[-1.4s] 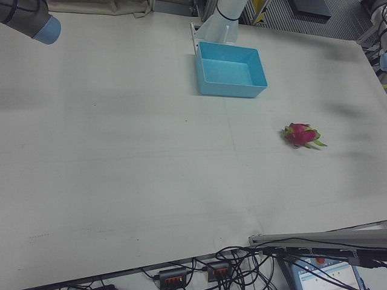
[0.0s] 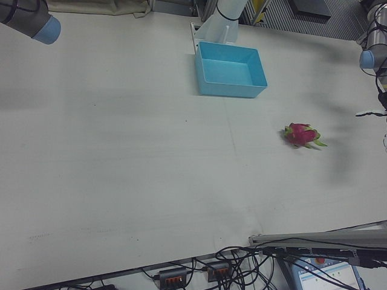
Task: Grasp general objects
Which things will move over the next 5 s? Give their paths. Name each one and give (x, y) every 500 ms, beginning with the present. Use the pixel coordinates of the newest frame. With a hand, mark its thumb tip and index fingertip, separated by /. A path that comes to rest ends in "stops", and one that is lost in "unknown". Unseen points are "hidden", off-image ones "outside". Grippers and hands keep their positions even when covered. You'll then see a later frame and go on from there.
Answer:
pink dragon fruit: (302, 135) (302, 135) (302, 135) (302, 135) (302, 135) (302, 134) (301, 133) (287, 120) (270, 106) (256, 92) (248, 81)
white five-fingered robot hand: (356, 115)/(386, 150) (334, 115)/(356, 147) (312, 114)/(326, 143) (301, 119)/(313, 146) (299, 123)/(306, 150) (300, 125)/(302, 148) (300, 126)/(299, 144) (286, 114)/(282, 132) (270, 100)/(262, 118) (255, 87)/(246, 104) (247, 76)/(239, 93)

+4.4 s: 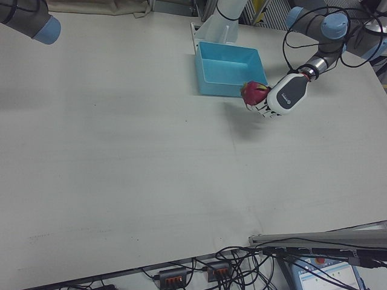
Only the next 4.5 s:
pink dragon fruit: (258, 95) (249, 83) (246, 75) (243, 67) (243, 63) (243, 58) (241, 61) (239, 64) (237, 68) (237, 69)
white five-fingered robot hand: (257, 90)/(247, 107) (248, 78)/(240, 95) (245, 70)/(237, 87) (242, 62)/(234, 79) (240, 59)/(227, 80) (238, 55)/(221, 83) (265, 66)/(252, 100) (296, 79)/(288, 120) (327, 92)/(324, 139) outside

